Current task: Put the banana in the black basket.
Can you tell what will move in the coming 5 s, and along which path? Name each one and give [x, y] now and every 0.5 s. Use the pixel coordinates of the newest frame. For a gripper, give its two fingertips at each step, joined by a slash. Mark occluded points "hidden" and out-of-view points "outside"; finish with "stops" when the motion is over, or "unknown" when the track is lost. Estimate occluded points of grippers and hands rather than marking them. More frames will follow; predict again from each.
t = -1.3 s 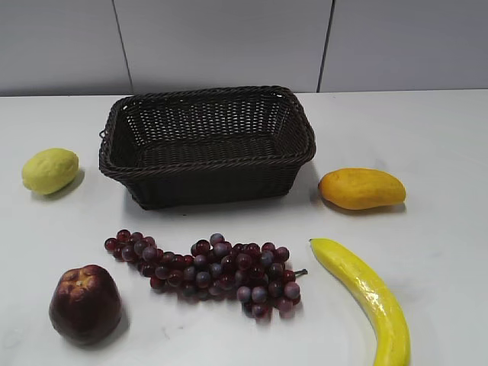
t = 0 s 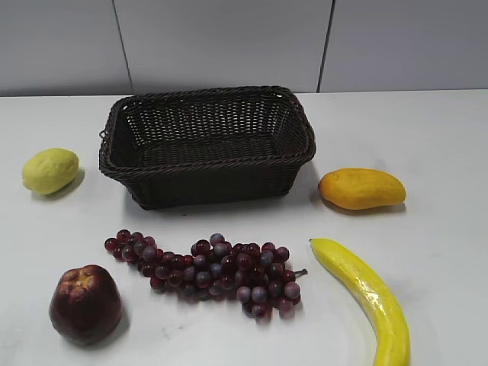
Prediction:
yellow banana: [374, 300] [374, 300] [374, 300] [374, 300] [374, 300] [380, 302] [383, 276] [354, 157] [274, 64] [241, 105] [216, 144]
robot's right gripper: outside outside [454, 261]/outside [361, 266]/[406, 256] [360, 296]/[403, 284] [371, 305]/[396, 297] [379, 302]/[404, 293] [348, 135]/[375, 129] [255, 66]/[278, 63] [235, 106]/[255, 103] [230, 114]/[265, 107]

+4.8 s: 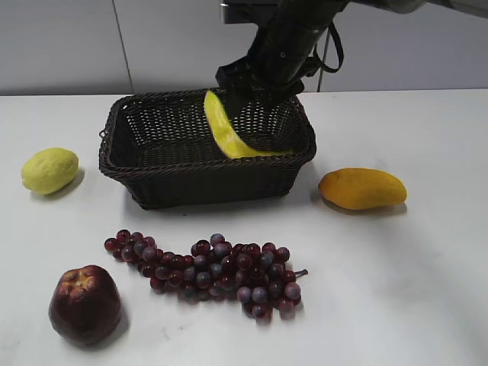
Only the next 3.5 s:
yellow banana: [234, 137] [208, 153] [217, 159] stops
robot's right gripper: [230, 114]/[263, 108] [241, 103]/[278, 95] [299, 88]/[340, 74] [429, 171]/[482, 151] outside outside stops

